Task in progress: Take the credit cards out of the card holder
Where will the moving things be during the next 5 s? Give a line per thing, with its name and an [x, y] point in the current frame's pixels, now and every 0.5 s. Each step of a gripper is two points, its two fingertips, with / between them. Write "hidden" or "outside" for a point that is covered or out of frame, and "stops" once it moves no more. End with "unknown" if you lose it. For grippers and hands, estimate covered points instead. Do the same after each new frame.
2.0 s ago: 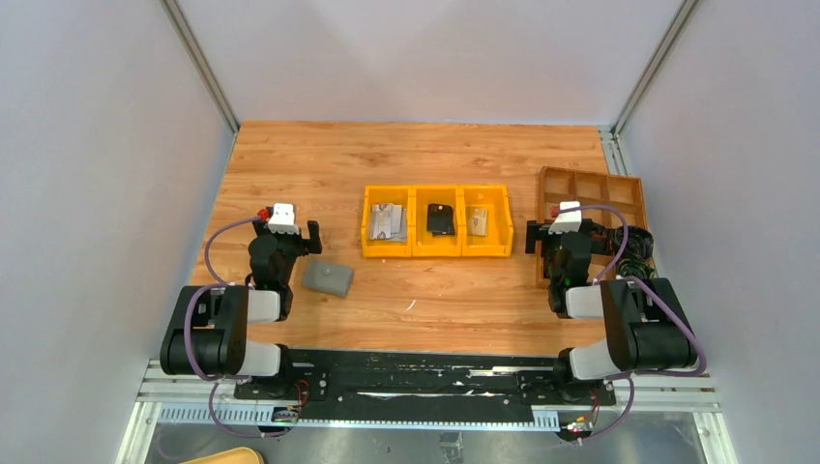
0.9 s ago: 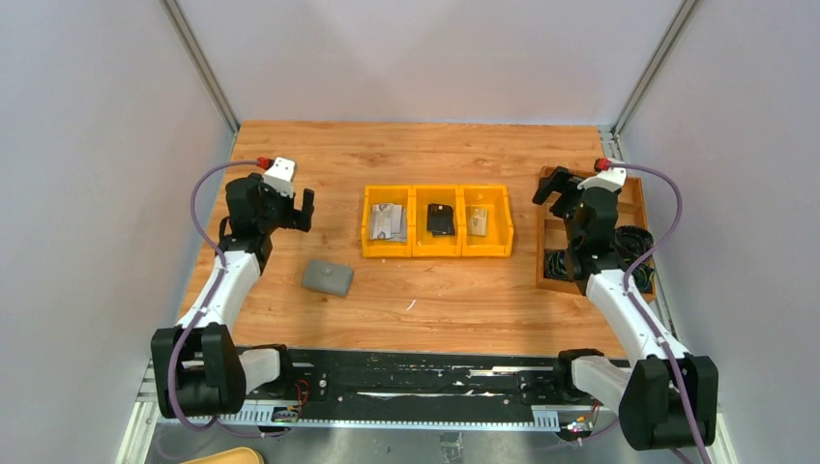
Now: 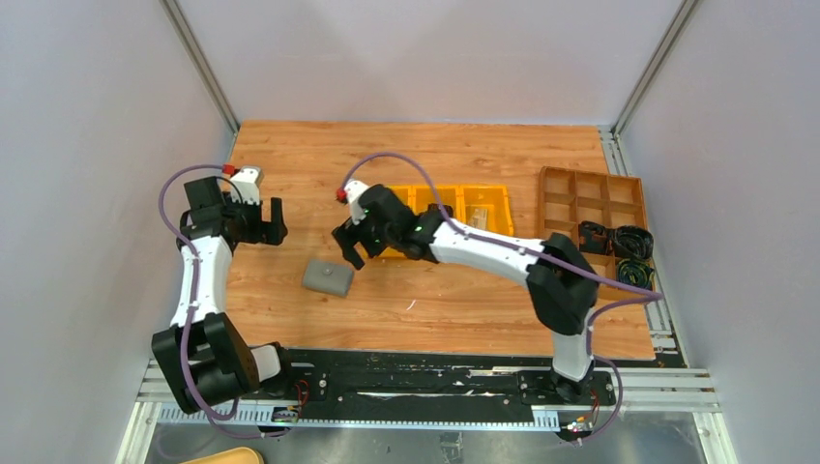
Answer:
grey card holder: [328, 277] [328, 277] [328, 277] [328, 277] [327, 259] [320, 231] stops
robot's left gripper: [251, 225]/[286, 229] [253, 229]/[287, 231] [255, 233]/[287, 234] [260, 230]/[290, 225] [281, 228]/[303, 221] [298, 225]/[310, 223] [310, 226]/[313, 225] stops
robot's right gripper: [345, 255]/[369, 231] [326, 285]/[343, 257] [328, 299]/[343, 269] [331, 297]/[342, 275] [327, 267]/[344, 246] [315, 251]/[335, 231] [315, 253]/[336, 233] [324, 245]/[348, 230] [331, 222]/[362, 202] [326, 224]/[343, 214] [322, 225]/[336, 217]

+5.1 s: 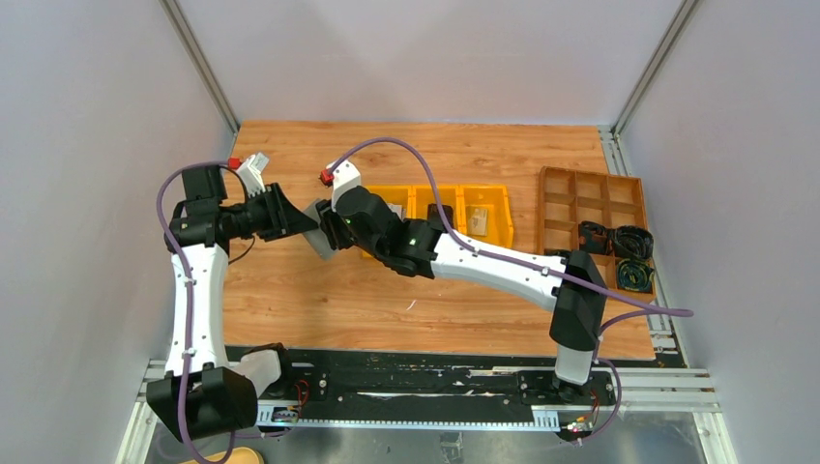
grey card holder: [323, 229] [323, 229] [323, 229] [328, 228] [334, 227] [337, 225] [338, 230] [337, 230] [338, 232] stops
robot's left gripper: [310, 224]/[316, 222] [311, 224]/[316, 222] [311, 223]/[317, 220] [314, 222]/[320, 220] [320, 219]/[324, 220] [325, 220]/[327, 225] [327, 228]/[328, 234] [326, 225]/[328, 231] [327, 227]/[329, 234] stops
robot's right gripper: [322, 224]/[335, 216] [326, 221]/[334, 216] [332, 218]/[332, 218] [357, 204]/[357, 204] [361, 214]/[385, 199] [355, 244]/[364, 233] [362, 234]/[366, 227] [355, 220]/[354, 218] [351, 210]/[351, 210] [351, 198]/[348, 198] [353, 203]/[350, 204]

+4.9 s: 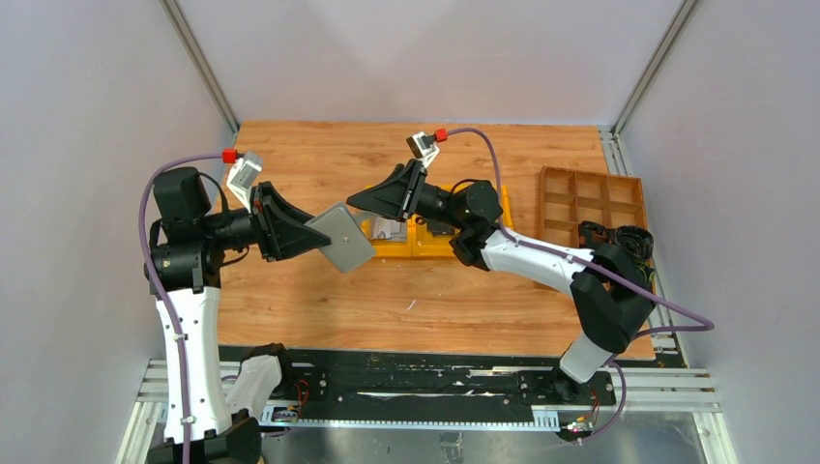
grey card holder: [341, 237] [341, 237] [354, 246] [368, 255] [359, 269] [344, 279] [339, 265] [336, 252] [335, 255] [335, 257] [336, 267]
robot's left gripper: [329, 231]/[330, 238] [329, 230]/[330, 237] [328, 226]/[331, 244] [330, 239]/[336, 257] [326, 242]/[337, 267] [332, 252]/[339, 276] [337, 260]/[337, 261] [331, 243]/[331, 243] [331, 249]/[331, 249] stops
robot's right gripper: [351, 199]/[347, 199] [357, 217]/[355, 215] [349, 215]/[349, 215] [352, 224]/[352, 224] [341, 245]/[341, 245] [331, 249]/[331, 248] [338, 263]/[341, 244] [383, 289]/[384, 258] [367, 272]/[372, 239] [352, 279]/[352, 242] [338, 262]/[336, 249]

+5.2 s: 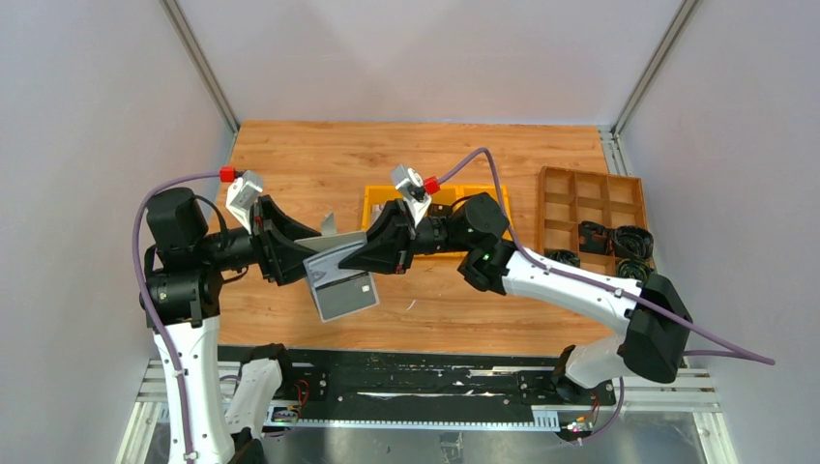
grey card holder: [338, 274] [346, 280] [356, 291] [356, 283] [351, 286] [344, 285] [333, 279] [325, 275] [323, 277] stops
robot's left gripper: [329, 241]/[333, 258] [319, 215]/[334, 245] [317, 203]/[332, 232] [325, 235]/[339, 265] [337, 263]/[339, 273] [337, 259]/[337, 260] [332, 245]/[332, 246] stops
robot's right gripper: [338, 261]/[337, 257] [341, 256]/[340, 254] [350, 286]/[350, 284] [343, 276]/[343, 274] [337, 280]/[337, 279] [350, 293]/[345, 279] [364, 309]/[365, 283] [363, 287]/[370, 252] [351, 281]/[355, 245] [346, 282]/[348, 245] [342, 280]/[344, 243]

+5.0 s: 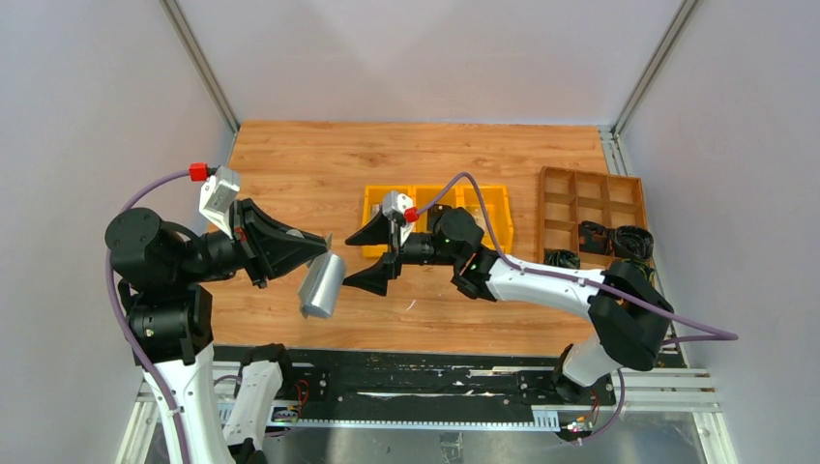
grey card holder: [322, 281] [325, 276] [328, 272] [325, 276] [324, 281] [344, 275] [365, 281] stops
gold credit card: hidden hidden hidden hidden [319, 278] [338, 272] [354, 278] stops
robot's left gripper: [326, 243]/[326, 244] [326, 242]/[326, 243] [326, 240]/[326, 241] [326, 242]/[327, 243] [321, 225]/[334, 259] [328, 240]/[337, 261] [341, 261]/[345, 275] [353, 279]/[354, 281] [354, 270]/[354, 271] [353, 262]/[355, 270] [356, 262]/[358, 272]
robot's right gripper: [341, 280]/[344, 243] [332, 273]/[337, 235] [324, 279]/[324, 237] [318, 276]/[313, 249] [319, 272]/[318, 270] [343, 265]/[342, 264] [353, 275]/[353, 274] [356, 278]/[356, 276] [367, 287]/[362, 270] [374, 278]/[373, 274] [371, 279]/[370, 276]

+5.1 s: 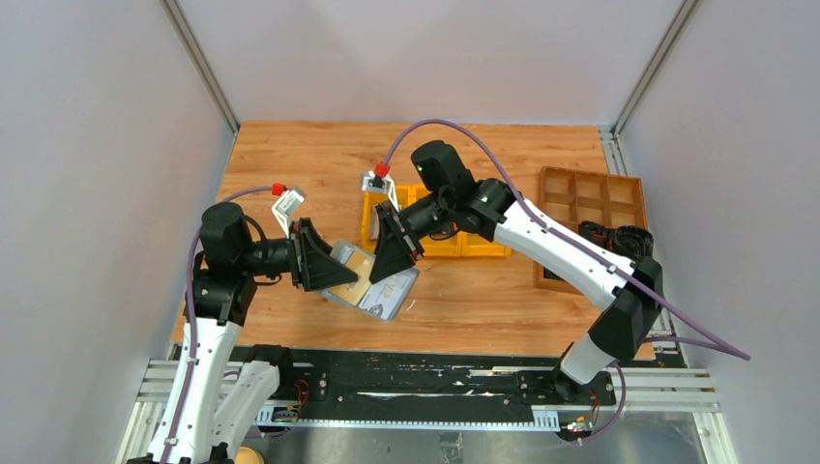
grey card holder: [369, 279] [366, 264] [362, 245] stops
gold credit card: [356, 276] [356, 261] [356, 244] [355, 238] [351, 238] [354, 242] [359, 245] [362, 243] [389, 235] [445, 228] [491, 226]
robot's left gripper: [357, 267]/[357, 274] [358, 262]/[359, 262] [357, 240]/[358, 240] stops
robot's right gripper: [370, 279]/[369, 275] [390, 238]/[393, 226] [380, 244]/[383, 237] [368, 244]/[369, 240] [362, 240]/[362, 240] [367, 246]/[367, 246] [372, 251]/[372, 251] [372, 245]/[369, 244] [386, 241]/[386, 241] [464, 197]/[464, 197] [492, 224]/[492, 224]

